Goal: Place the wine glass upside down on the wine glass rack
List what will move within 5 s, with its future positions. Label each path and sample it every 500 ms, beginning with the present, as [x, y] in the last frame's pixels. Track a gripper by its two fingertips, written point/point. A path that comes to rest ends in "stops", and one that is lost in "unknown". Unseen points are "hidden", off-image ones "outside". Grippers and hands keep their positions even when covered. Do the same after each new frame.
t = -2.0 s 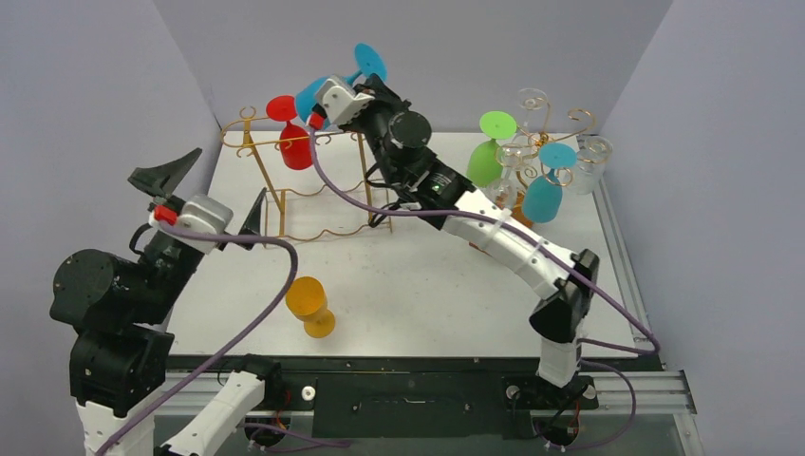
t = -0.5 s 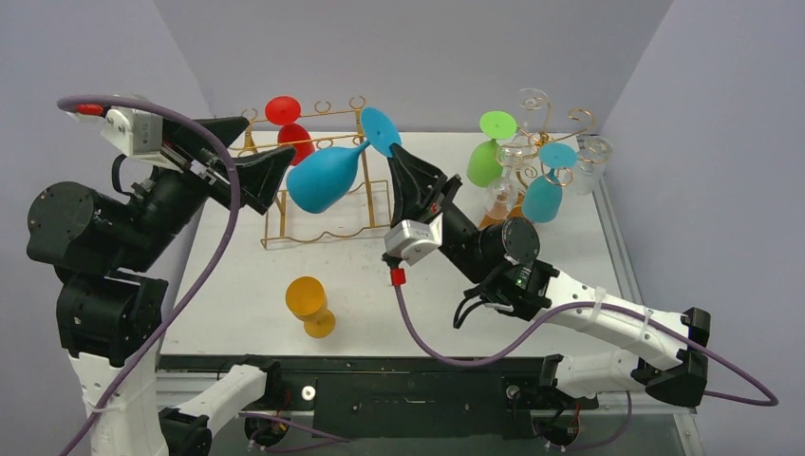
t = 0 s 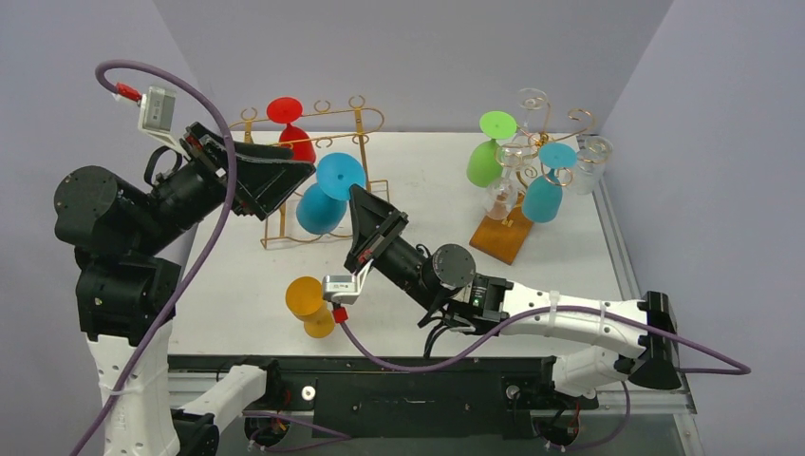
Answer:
blue wine glass: [328, 198] [320, 183] [312, 161] [304, 140] [297, 122] [301, 122] [304, 122] [307, 87] [322, 72] [327, 76] [328, 88]
robot's left gripper: [292, 148]/[313, 159] [296, 167]/[314, 168] [303, 165]/[305, 164] [290, 133]/[291, 134] [291, 129]/[292, 129] [295, 131]/[296, 132] [294, 129]/[295, 130] [228, 114]/[274, 120] [191, 140]/[246, 140] [180, 152]/[233, 153] [182, 157]/[232, 160]
robot's right gripper: [349, 188]/[349, 186] [332, 185]/[332, 183] [322, 185]/[322, 182] [329, 201]/[338, 165] [369, 96]/[363, 64] [334, 123]/[328, 113] [320, 132]/[319, 130] [325, 67]/[326, 66] [328, 73]/[329, 73] [328, 73]/[329, 73] [326, 89]/[328, 89]

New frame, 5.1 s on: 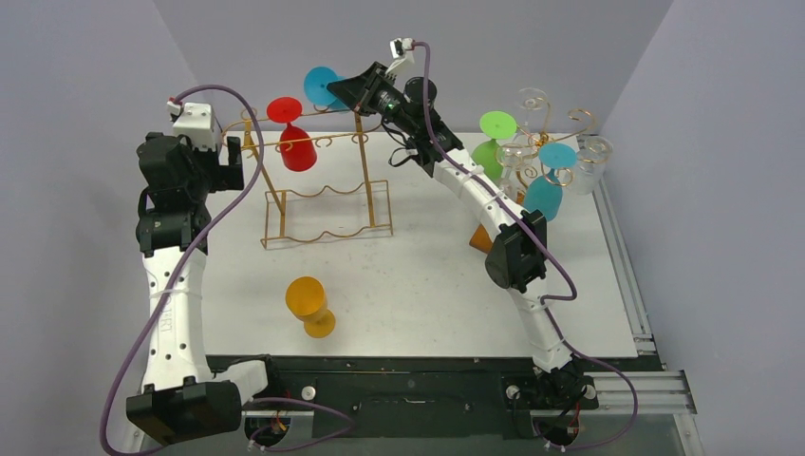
blue wine glass: [328, 91] [330, 89] [332, 89] [331, 98] [327, 98] [325, 96] [327, 98] [330, 103] [334, 108] [338, 115] [338, 128]
robot's left gripper: [184, 159]/[234, 162] [185, 160]/[234, 161] [186, 162]/[235, 164] [188, 158]/[234, 162] [191, 160]/[236, 165] [197, 161]/[240, 166] [199, 160]/[242, 166] [202, 160]/[243, 166] [213, 158]/[251, 163] stops
robot's right gripper: [326, 88]/[328, 88] [329, 85]/[331, 86] [331, 85]/[333, 86] [325, 95]/[327, 96] [321, 93]/[323, 94] [319, 89]/[321, 90] [318, 92]/[320, 93] [320, 99]/[322, 100] [326, 105]/[328, 106] [332, 108]/[336, 109] [332, 103]/[359, 109]

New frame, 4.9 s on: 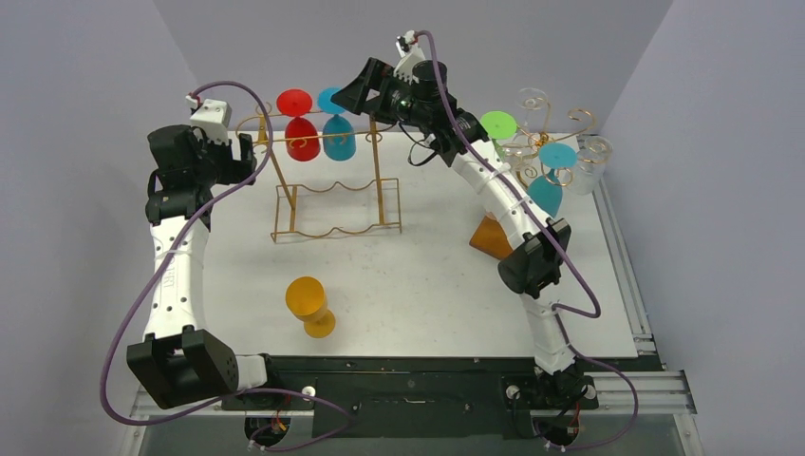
orange wine glass: [309, 306] [309, 306] [309, 306] [309, 306] [309, 306] [312, 306] [350, 228] [349, 190] [333, 210] [330, 218] [327, 229]
robot's left gripper: [217, 154]/[255, 160] [220, 151]/[260, 158] [211, 138]/[256, 148] [213, 167]/[259, 177] [217, 191]/[262, 198] [217, 193]/[262, 200] [233, 195]/[272, 205] [284, 206]/[310, 222] [290, 209]/[309, 219] [297, 201]/[299, 202] [282, 189]/[283, 191]
robot's right gripper: [331, 102]/[357, 109] [332, 125]/[367, 123] [341, 212]/[383, 190] [346, 281]/[377, 259] [305, 289]/[329, 269] [319, 291]/[325, 285] [365, 219]/[368, 217] [370, 179]/[374, 178] [354, 195]/[357, 193] [348, 216]/[379, 199] [378, 217]/[407, 191]

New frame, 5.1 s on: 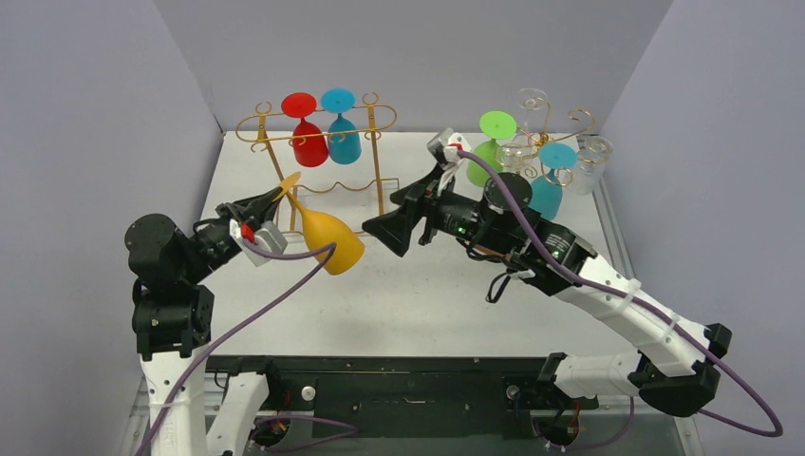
orange wine glass: [326, 232] [323, 223] [320, 214] [310, 190] [309, 174] [311, 173] [308, 174] [305, 173] [306, 173] stops
robot's left gripper: [283, 188]/[284, 190] [292, 192]/[293, 193] [278, 170]/[302, 210] [210, 150]/[259, 178] [208, 161]/[257, 179] [208, 162]/[258, 180] [209, 163]/[258, 180] [211, 163]/[260, 181] [212, 163]/[261, 181] [228, 154]/[272, 171] [238, 140]/[278, 155]
robot's right gripper: [363, 224]/[388, 196] [322, 267]/[339, 232] [315, 257]/[332, 225] [305, 220]/[329, 197] [303, 195]/[328, 177] [302, 192]/[326, 177] [297, 201]/[321, 185] [294, 191]/[318, 175] [296, 195]/[322, 180] [297, 200]/[324, 183] [310, 205]/[337, 189]

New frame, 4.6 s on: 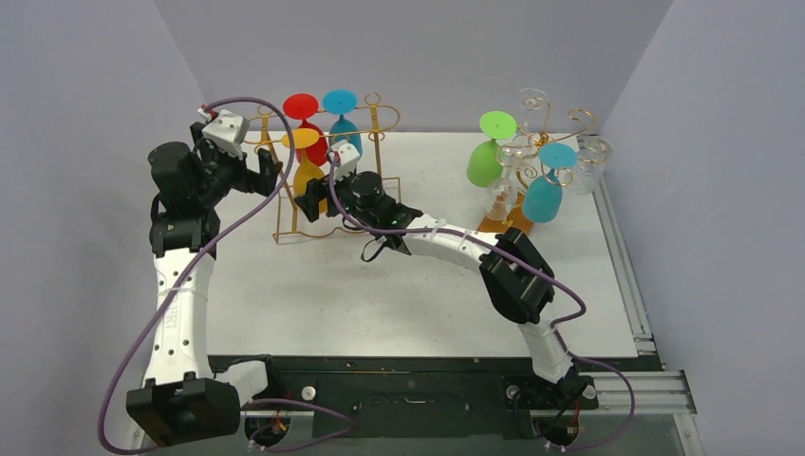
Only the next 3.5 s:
robot's left gripper: [239, 145]/[281, 162] [237, 140]/[277, 155] [241, 143]/[279, 156] [240, 143]/[279, 156] [221, 159]/[265, 172] [250, 252]/[287, 257] [264, 260]/[297, 263] [267, 244]/[300, 245]
robot's right gripper: [297, 199]/[324, 183] [312, 207]/[339, 190] [304, 214]/[331, 197] [328, 264]/[352, 246] [376, 259]/[405, 241] [515, 223]/[554, 238] [583, 243]/[613, 273] [562, 227]/[596, 249]

